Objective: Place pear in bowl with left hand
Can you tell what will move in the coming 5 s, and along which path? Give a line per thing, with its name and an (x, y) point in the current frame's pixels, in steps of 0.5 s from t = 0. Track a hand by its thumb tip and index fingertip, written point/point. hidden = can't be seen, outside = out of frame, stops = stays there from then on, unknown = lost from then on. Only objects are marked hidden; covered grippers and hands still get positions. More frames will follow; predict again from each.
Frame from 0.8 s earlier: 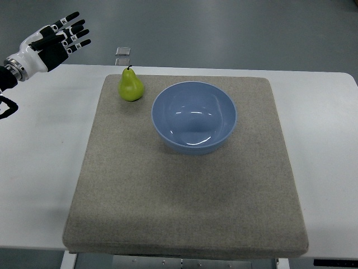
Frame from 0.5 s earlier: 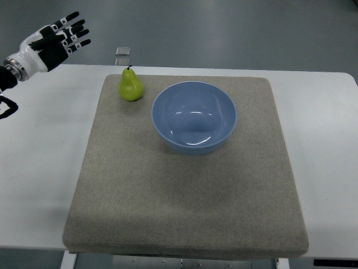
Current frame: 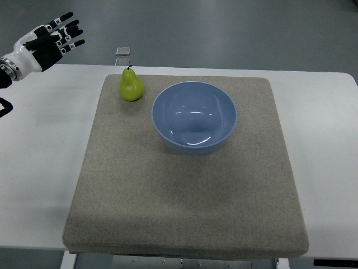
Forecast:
green pear: (131, 86) (131, 86) (131, 86) (131, 86) (132, 86) (132, 85) (128, 71) (126, 58) (157, 81) (175, 103) (181, 114)
black and white robot hand: (77, 28)/(72, 13) (90, 38)/(85, 15) (104, 65)/(106, 33) (116, 86)/(125, 49) (126, 99)/(138, 63) (130, 104)/(143, 69) (127, 90)/(139, 60) (125, 76)/(136, 51) (152, 99)/(171, 75) (166, 121)/(191, 98) (173, 123)/(205, 93)

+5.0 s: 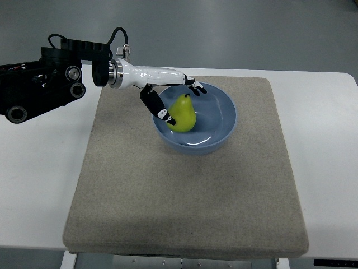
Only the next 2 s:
green pear: (181, 115) (200, 126) (199, 129) stops
black and white robot hand: (174, 123)/(206, 92) (179, 81)/(204, 30) (144, 50)/(149, 10) (123, 36)/(120, 8) (116, 38)/(115, 17)

